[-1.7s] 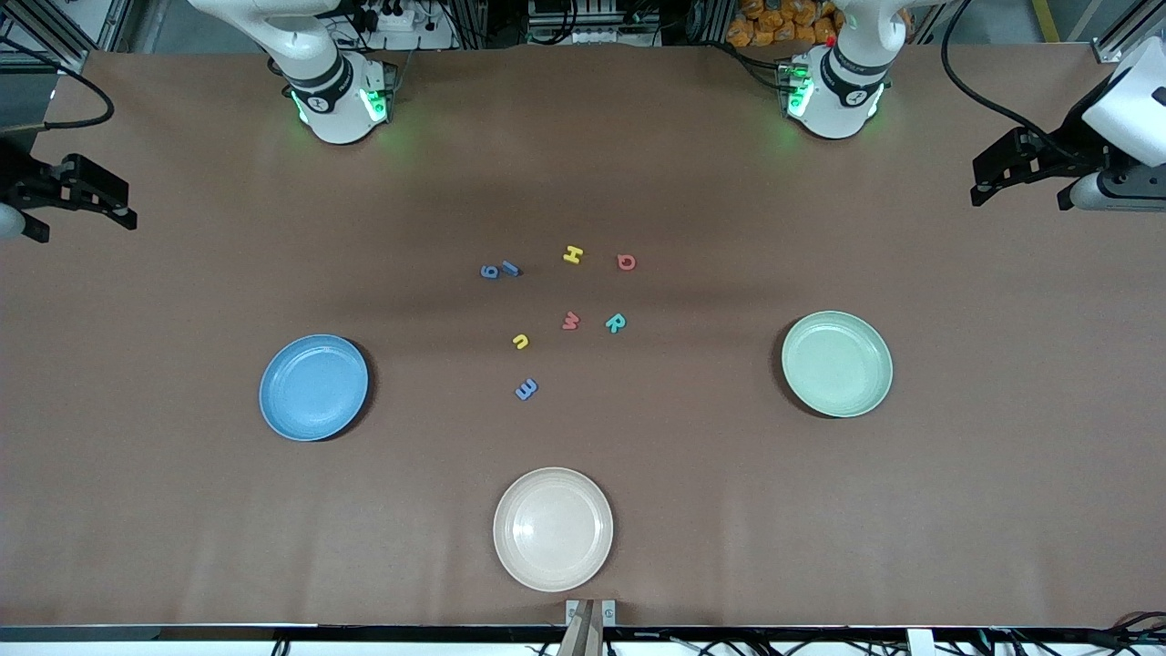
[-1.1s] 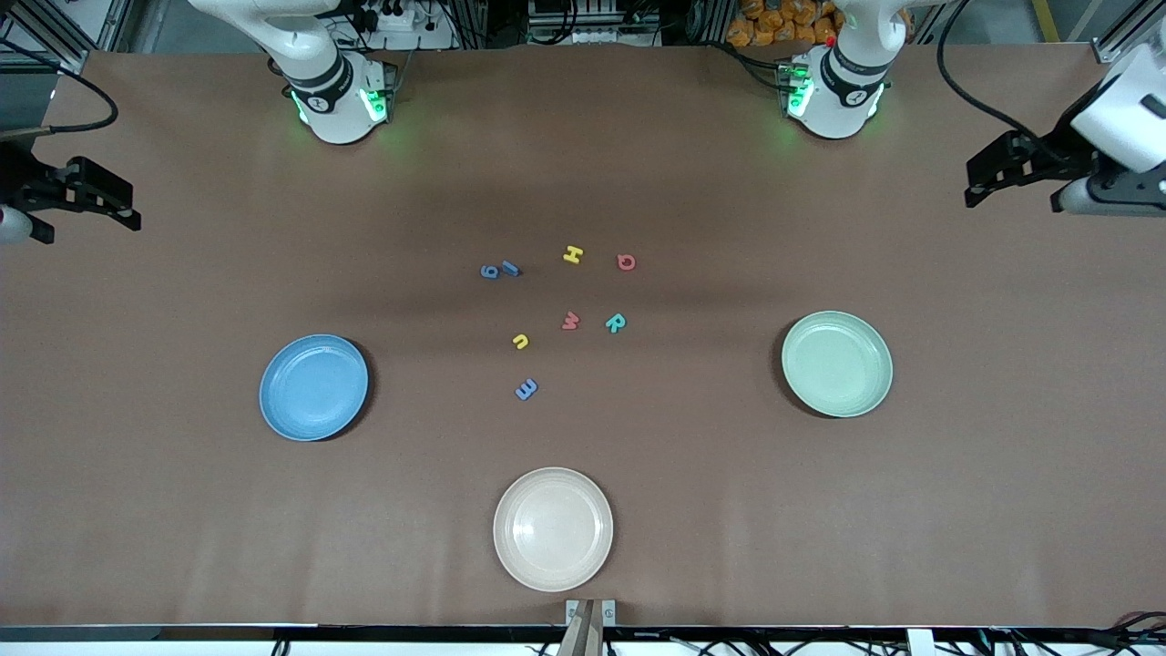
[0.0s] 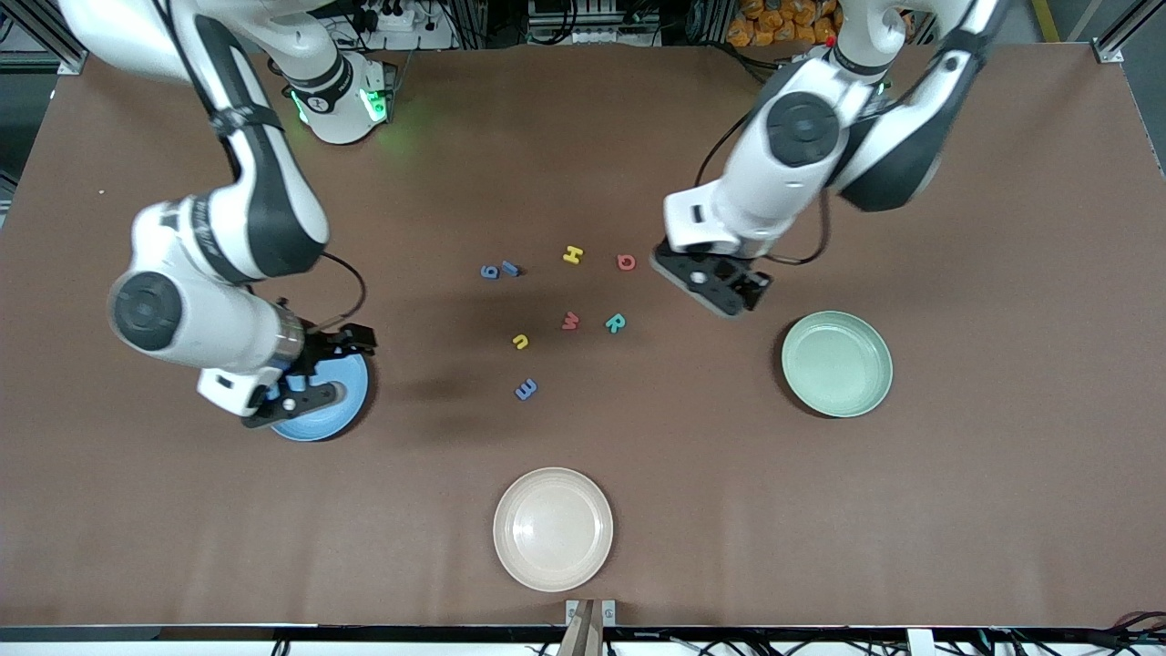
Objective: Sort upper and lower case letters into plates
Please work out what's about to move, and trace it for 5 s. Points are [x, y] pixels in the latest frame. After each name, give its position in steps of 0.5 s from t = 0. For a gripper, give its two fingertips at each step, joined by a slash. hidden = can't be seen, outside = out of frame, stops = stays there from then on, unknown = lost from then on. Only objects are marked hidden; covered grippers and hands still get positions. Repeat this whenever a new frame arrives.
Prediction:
robot's left gripper: [676, 267]/[725, 303] [623, 271]/[658, 310] [611, 290]/[638, 328] [611, 304]/[634, 339] [605, 314]/[624, 342] [608, 328]/[616, 339] [674, 352]/[684, 363] [810, 381]/[824, 391] [806, 358]/[822, 368] [799, 354]/[843, 380] [730, 307]/[780, 330]
robot's right gripper: [316, 368]/[370, 349] [360, 351]/[410, 334] [411, 311]/[456, 288] [438, 294]/[474, 262] [454, 266]/[485, 230] [452, 293]/[479, 256] [475, 286]/[497, 249] [480, 283]/[498, 245] [473, 292]/[491, 254] [474, 294]/[491, 257] [482, 286]/[488, 272]

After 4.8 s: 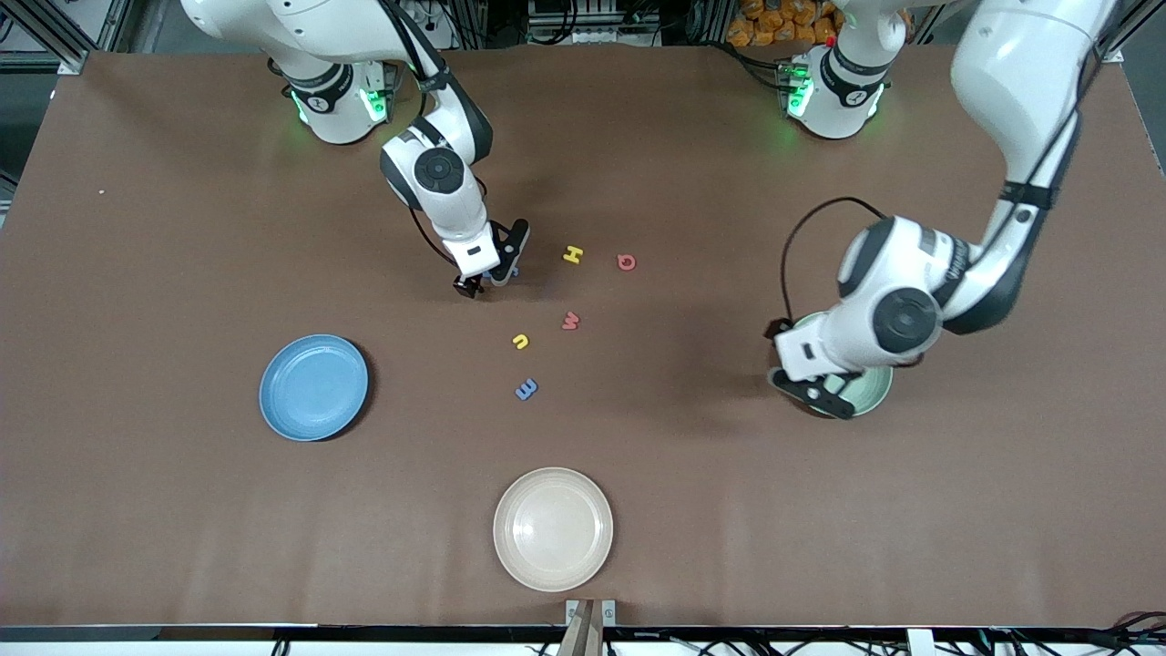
blue lowercase letter g: hidden hidden hidden [324, 357] hidden hidden [297, 412] stops
red uppercase letter Q: [625, 262] [625, 262] [625, 262] [625, 262] hidden hidden hidden [625, 262] [625, 262] [625, 262] [664, 310]
robot's left gripper: [774, 341]/[823, 364] [681, 272]/[732, 292] [646, 244]/[686, 270] [628, 240]/[646, 278] [620, 234]/[629, 272] [617, 241]/[622, 277] [623, 246]/[626, 281] [628, 250]/[631, 281] [627, 254]/[629, 280] [625, 262]/[627, 278] [659, 303]/[664, 319]
robot's right gripper: [478, 290]/[490, 266] [478, 288]/[485, 275] [414, 321]/[421, 310] [277, 380]/[286, 368] [267, 417]/[290, 388] [310, 423]/[345, 381] [382, 418]/[419, 380] [437, 377]/[479, 349] [480, 357]/[519, 332] stops

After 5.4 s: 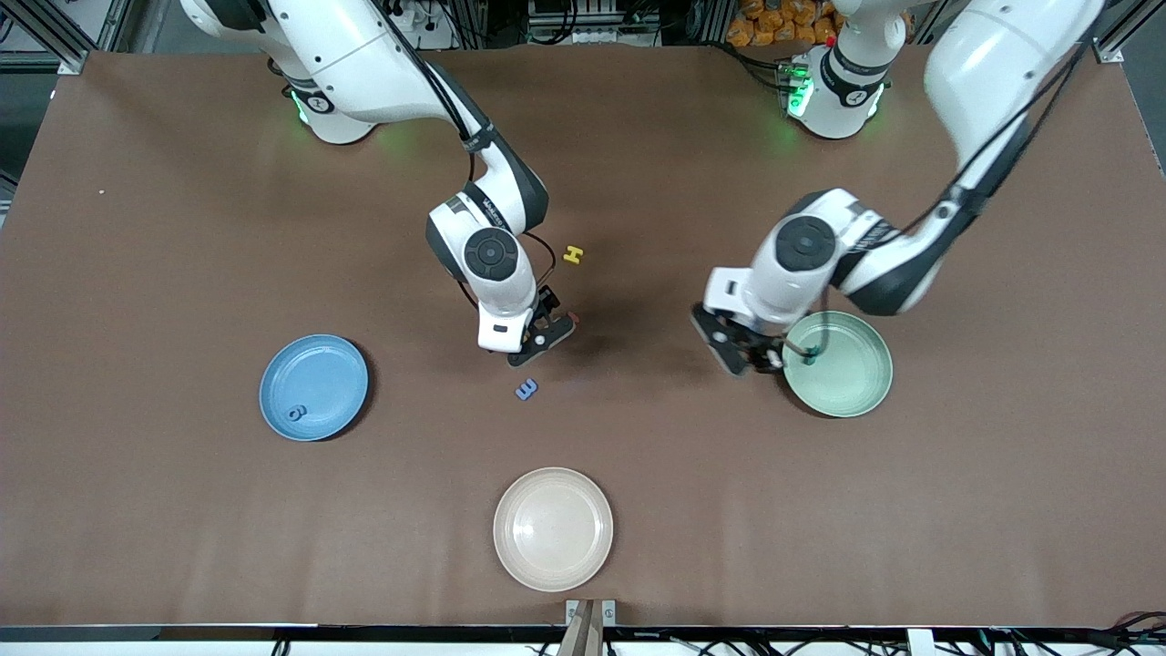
robot's left gripper: [733, 347]/[745, 363] [829, 367]/[846, 380] [850, 373]/[892, 400] [818, 372]/[868, 399] [757, 347]/[808, 367] [635, 281]/[684, 300] [555, 222]/[601, 235] [544, 234]/[586, 243] [551, 243]/[589, 253] [555, 247]/[587, 256] [568, 262]/[583, 266]
robot's right gripper: [505, 344]/[543, 318] [507, 349]/[545, 323] [509, 350]/[540, 329] [511, 346]/[522, 338] [451, 377]/[463, 370] [338, 392]/[352, 383] [316, 399]/[352, 376] [321, 404]/[364, 375] [327, 403]/[369, 374] [350, 399]/[393, 371] [380, 387]/[426, 365]

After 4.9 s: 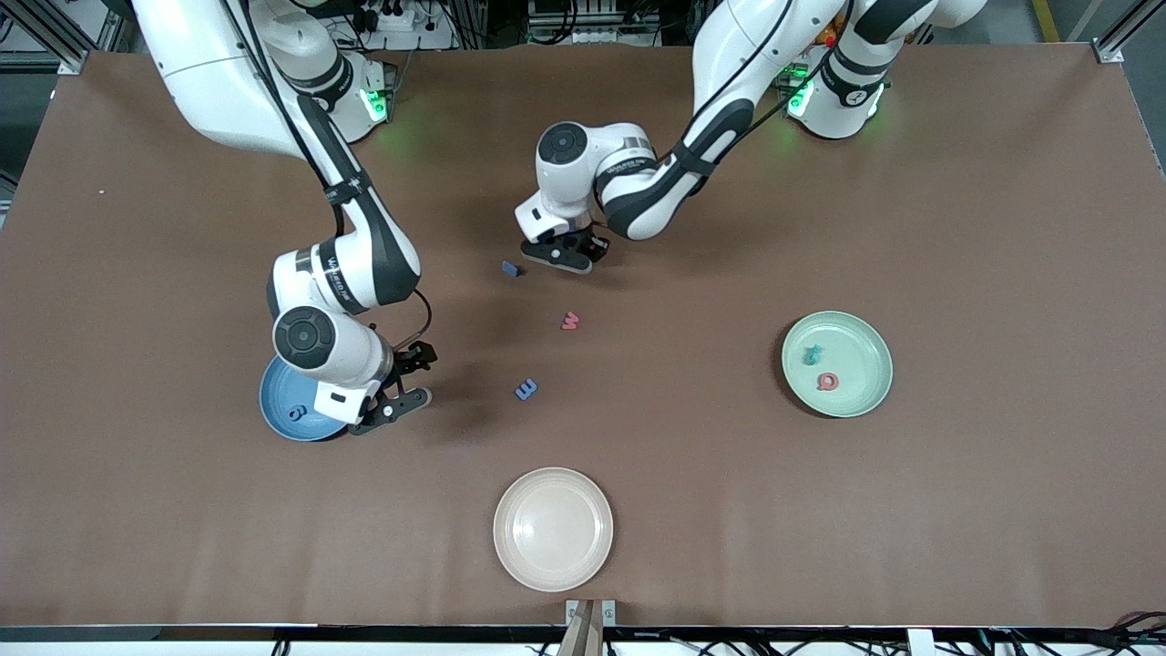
robot's left gripper: [565, 258]/[581, 263] [626, 327]/[644, 330] [773, 373]/[794, 378] [833, 376]/[853, 381] [824, 371]/[858, 381] [789, 366]/[841, 384] [744, 353]/[794, 375] [728, 350]/[778, 374] [672, 320]/[722, 342] [585, 280]/[636, 283] [527, 288]/[569, 267]
robot's right gripper: [378, 388]/[424, 366] [408, 372]/[456, 360] [498, 328]/[544, 331] [550, 302]/[594, 310] [558, 309]/[601, 321] [557, 311]/[599, 324] [566, 319]/[591, 327] [568, 328]/[580, 331] [479, 353]/[493, 355] [369, 371]/[384, 370] [302, 390]/[318, 385]

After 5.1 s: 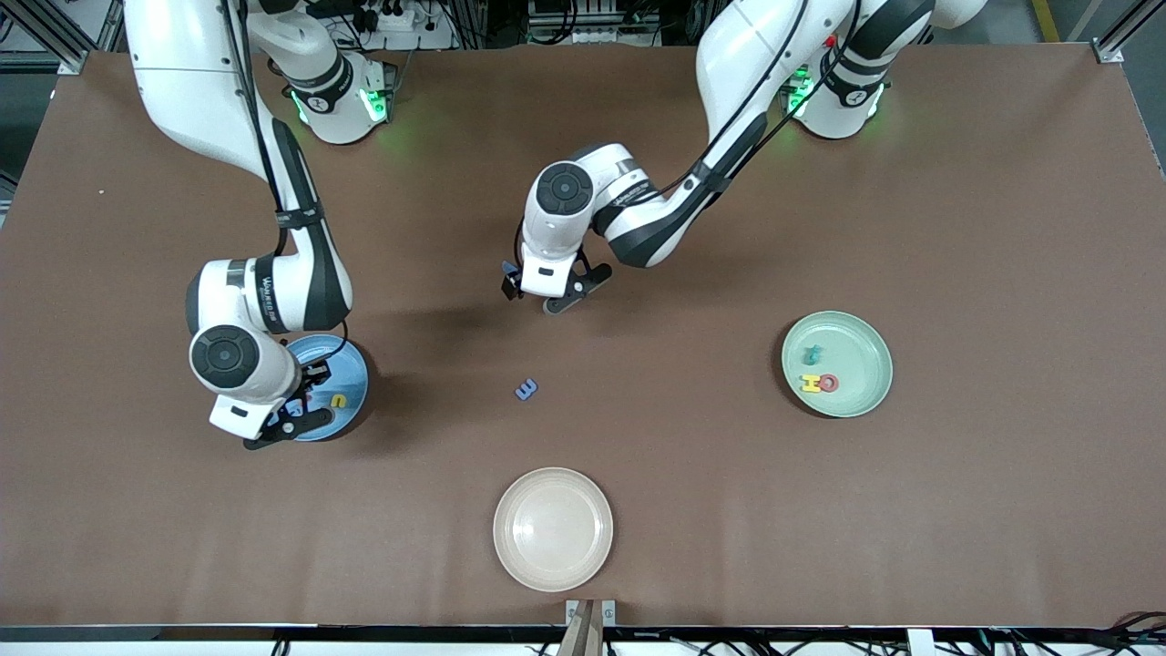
blue uppercase letter W: [510, 268] hidden hidden hidden hidden hidden hidden hidden [822, 337] stops
robot's left gripper: [519, 293]/[557, 268] [506, 294]/[534, 260] [502, 288]/[527, 255] [507, 280]/[518, 267] [508, 281]/[512, 277] [571, 333]/[575, 331] [712, 369]/[718, 369] [801, 353]/[806, 353] [841, 356]/[869, 360] [857, 348]/[917, 357] [909, 289]/[982, 297]
robot's right gripper: [289, 392]/[308, 386] [274, 398]/[319, 381] [272, 398]/[323, 379] [274, 398]/[325, 378] [277, 398]/[328, 378] [343, 396]/[392, 379] [399, 383]/[450, 390] [449, 380]/[486, 410] [506, 380]/[536, 414] [510, 366]/[541, 400] [508, 376]/[539, 409]

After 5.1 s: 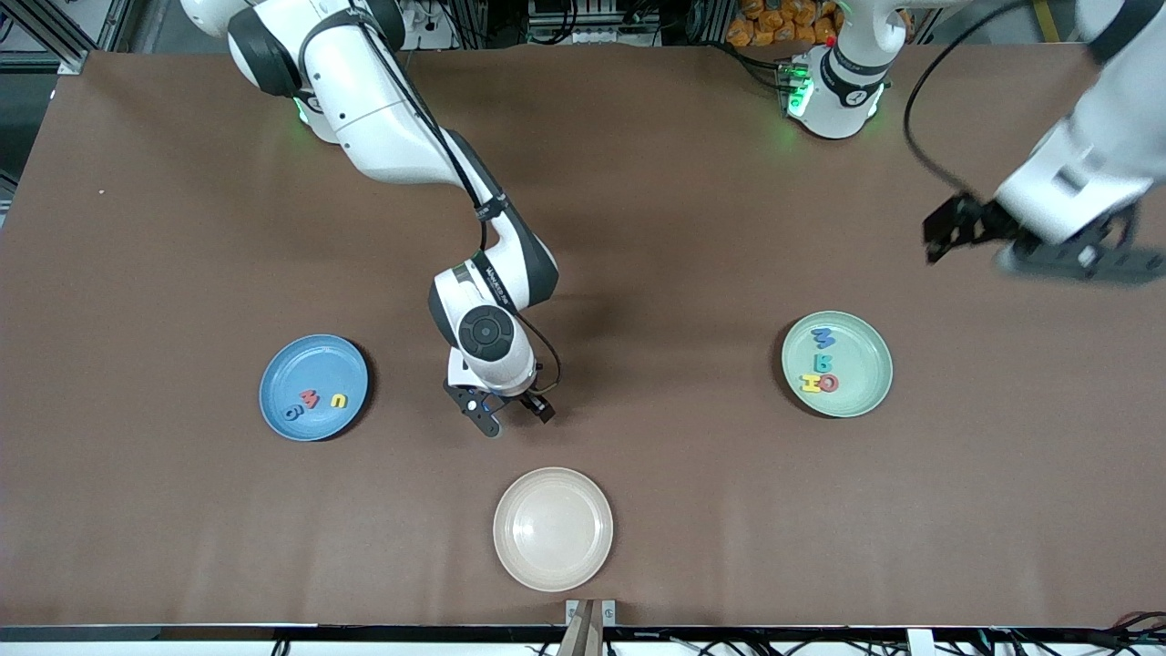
robot's left gripper: [932, 259]/[1011, 266] [948, 208]/[1030, 214] [962, 209]/[1042, 212] [965, 209]/[1044, 212] [963, 208]/[1042, 211] [962, 208]/[1042, 211] [961, 209]/[1040, 212] [961, 210]/[1040, 213] [964, 211]/[1044, 213] stops
robot's right gripper: [508, 377]/[540, 410] [520, 383]/[539, 402] [528, 390]/[539, 400] [449, 411]/[462, 420] [341, 413]/[357, 418] [265, 407]/[298, 414] [247, 387]/[301, 383] [198, 337]/[261, 328] [115, 288]/[190, 279] [85, 266]/[163, 252] [83, 260]/[160, 247]

